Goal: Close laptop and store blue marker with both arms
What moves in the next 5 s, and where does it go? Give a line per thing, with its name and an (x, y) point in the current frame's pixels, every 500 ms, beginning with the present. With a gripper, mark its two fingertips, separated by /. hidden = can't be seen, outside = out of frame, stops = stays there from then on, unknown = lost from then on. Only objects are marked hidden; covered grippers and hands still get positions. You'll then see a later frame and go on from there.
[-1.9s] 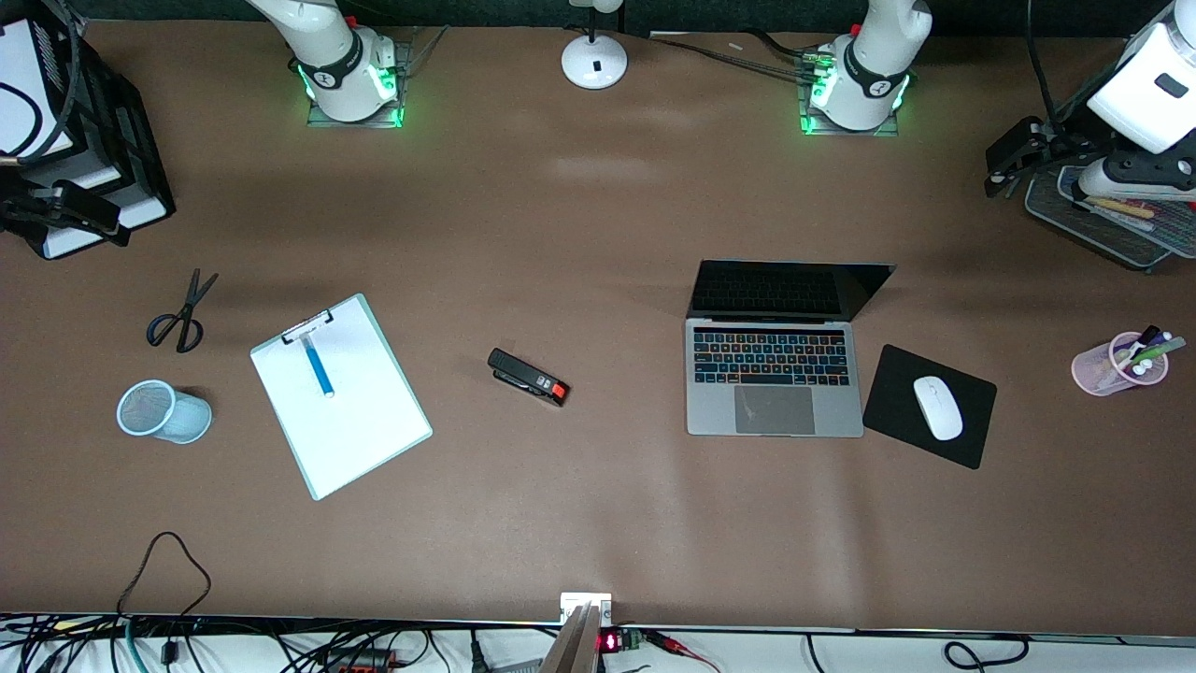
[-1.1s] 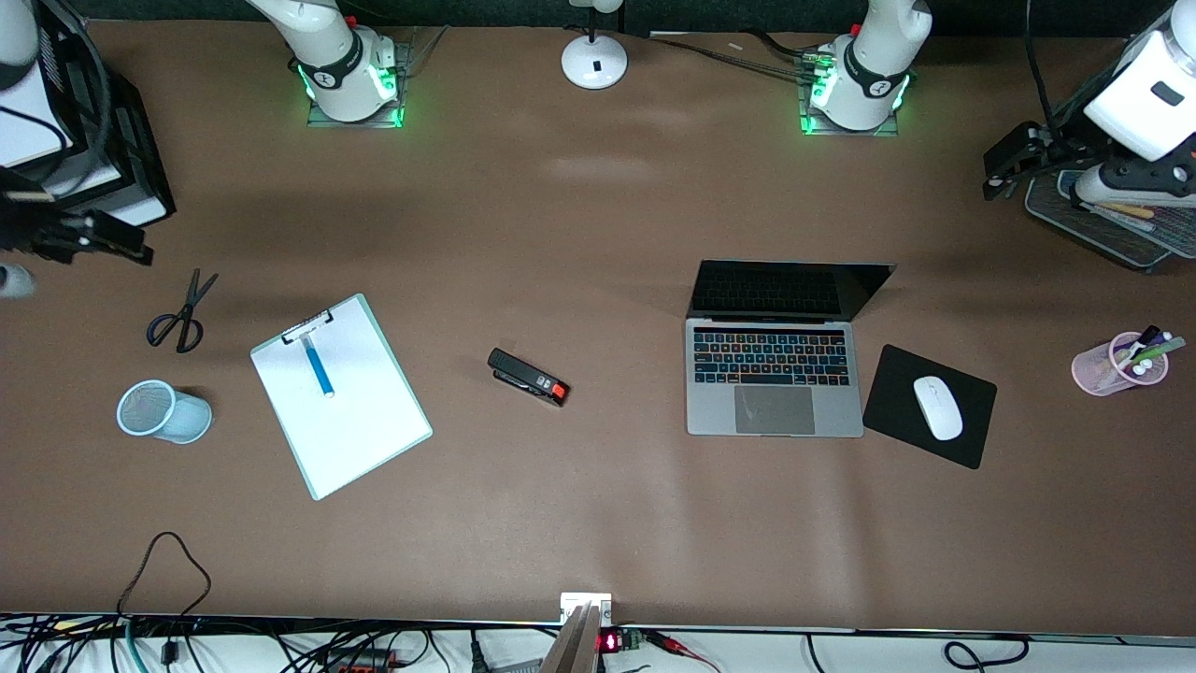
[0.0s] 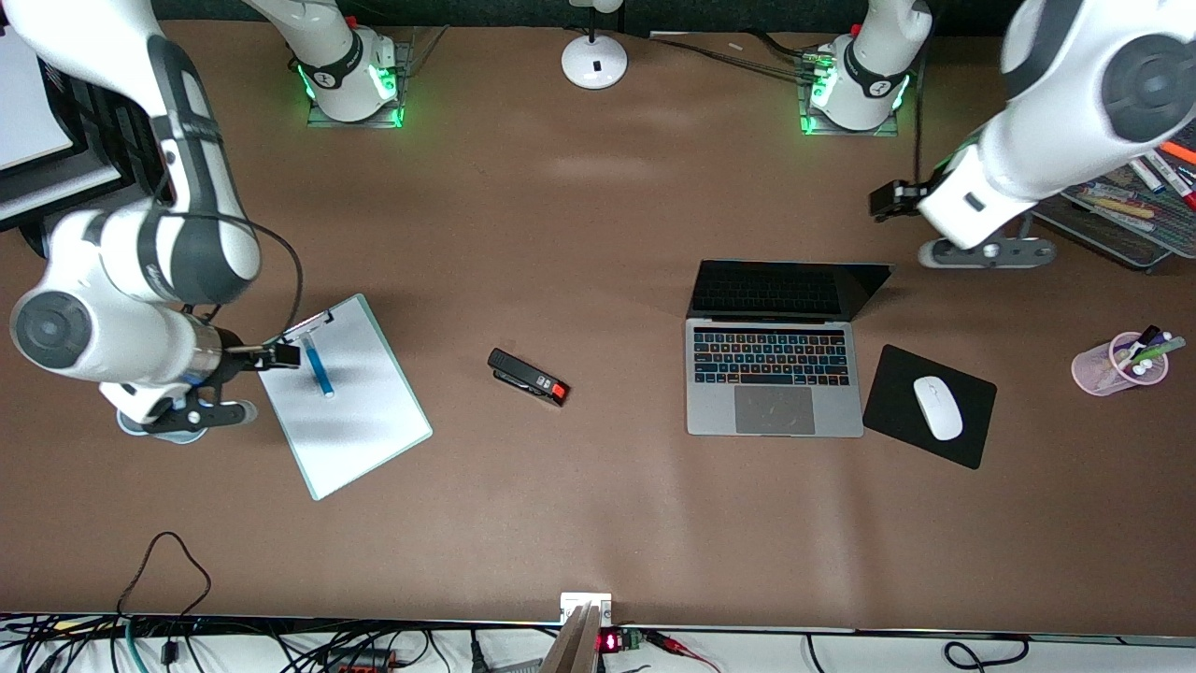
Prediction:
silver laptop: (779, 348) (779, 348) (779, 348) (779, 350) (778, 356) (775, 367) (774, 375) stops
robot's left gripper: (877, 216)/(945, 216) (813, 226)/(874, 222) (797, 237)/(855, 233) (788, 254)/(843, 250) (783, 269)/(837, 266) (775, 296)/(828, 294) (765, 326)/(817, 323) (760, 348)/(810, 344) (755, 359)/(803, 354) (747, 369)/(793, 364) (742, 377)/(786, 371)
robot's right gripper: (235, 369)/(292, 363) (266, 386)/(319, 373) (287, 400)/(334, 379) (296, 399)/(331, 382) (305, 396)/(333, 382) (311, 393)/(331, 382) (316, 391)/(327, 385) (315, 398)/(324, 393) (281, 427)/(291, 422) (201, 430)/(213, 423) (136, 435)/(146, 424)

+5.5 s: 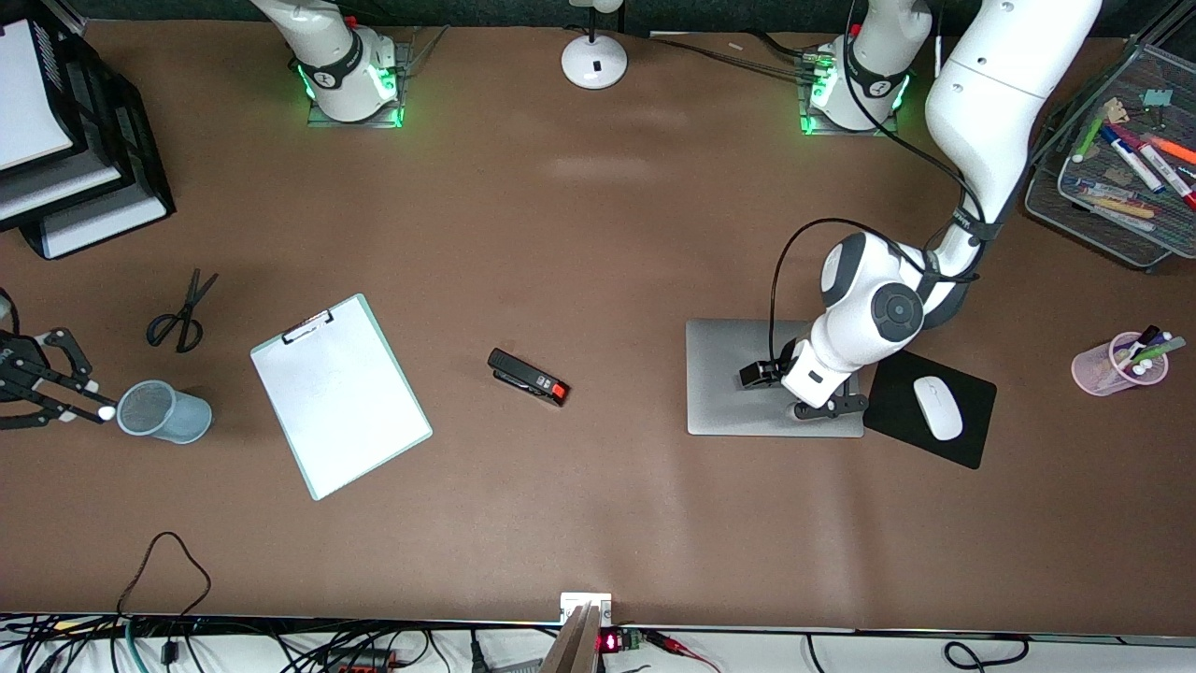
blue marker: (112, 415) (139, 379) (147, 369) (142, 373) (143, 381) (148, 390) (153, 399) stops
robot's left gripper: (745, 384)/(789, 378) (777, 373)/(827, 368) (833, 357)/(891, 351) (889, 310)/(955, 303) (949, 258)/(1026, 256) (989, 229)/(1072, 230) (1002, 211)/(1088, 215) (1012, 191)/(1099, 194) (1010, 191)/(1097, 195) (1003, 199)/(1089, 203) (1003, 203)/(1089, 207)
robot's right gripper: (106, 419)/(115, 407) (131, 378)/(136, 367) (144, 362)/(147, 351) (141, 364)/(144, 353) (129, 383)/(133, 372) (137, 389)/(141, 379) (150, 393)/(154, 383) (148, 404)/(152, 394) (145, 387)/(147, 378) (155, 387)/(157, 377) (149, 395)/(151, 386)

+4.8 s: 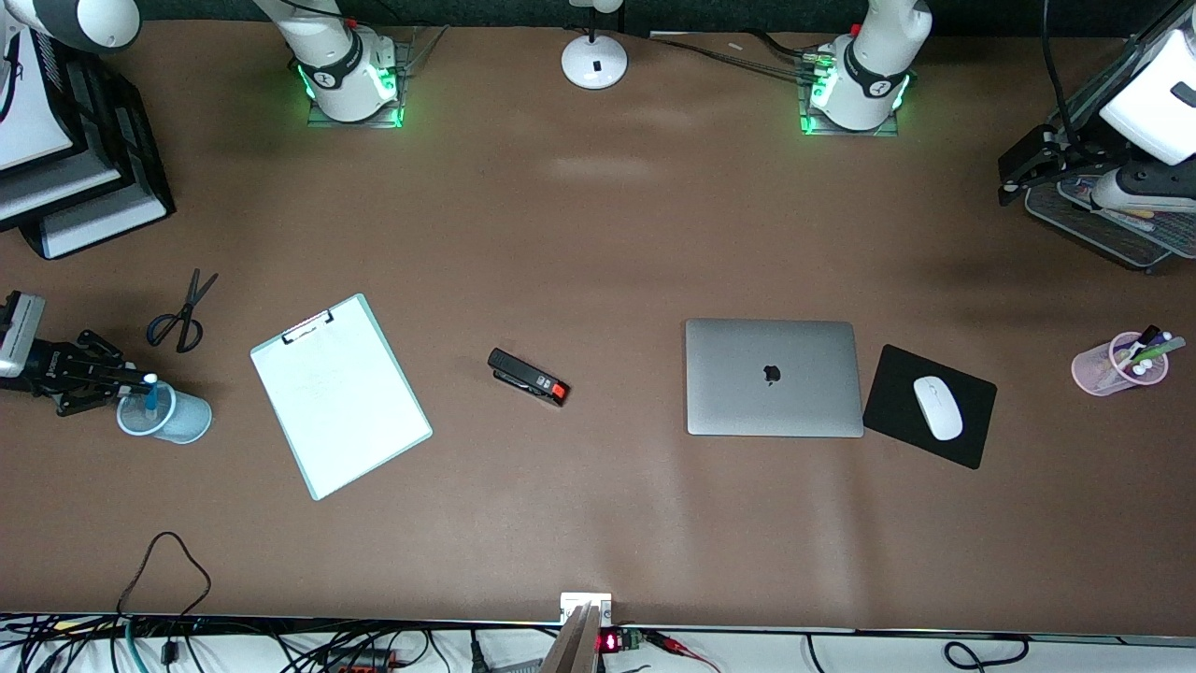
robot's right gripper: (153, 389)/(155, 380) (157, 399)/(159, 390) (159, 404)/(162, 395) (165, 404)/(167, 395) (149, 416)/(161, 381) (121, 401)/(135, 345) (91, 376)/(105, 309) (131, 372)/(146, 302) (157, 331)/(191, 266) (159, 312)/(213, 274) (123, 275)/(197, 269)

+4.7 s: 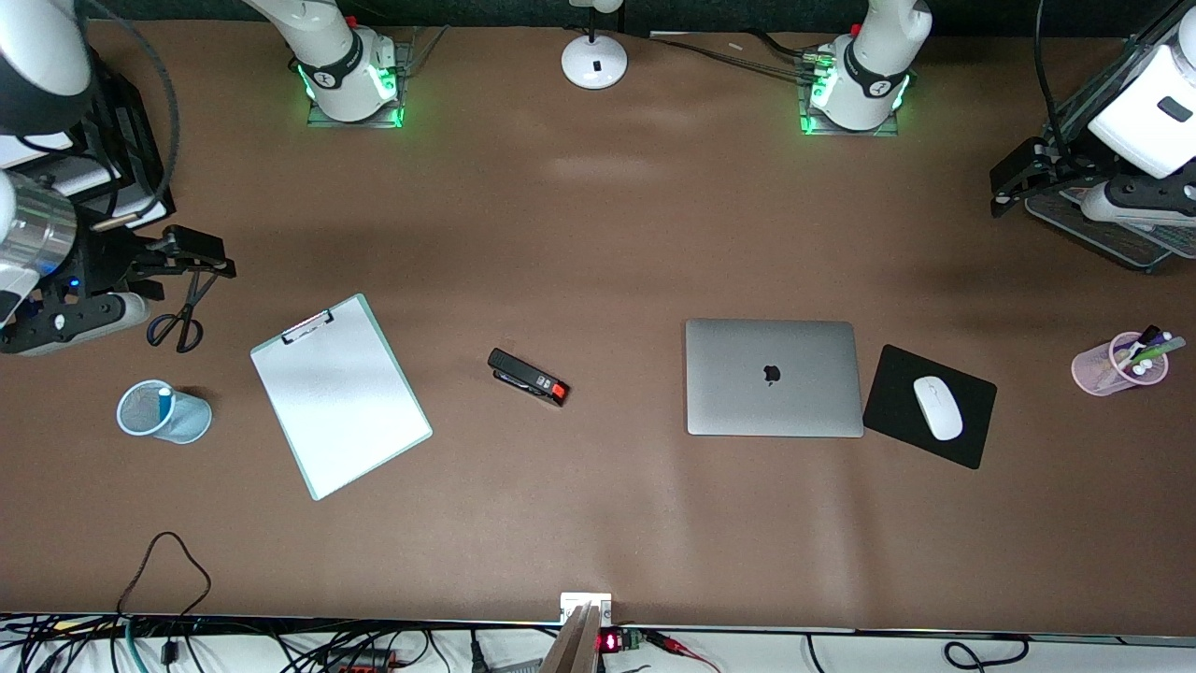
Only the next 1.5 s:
robot's right gripper: (162, 291)/(228, 271) (61, 255)/(141, 257) (17, 232)/(97, 239) (35, 224)/(112, 230)

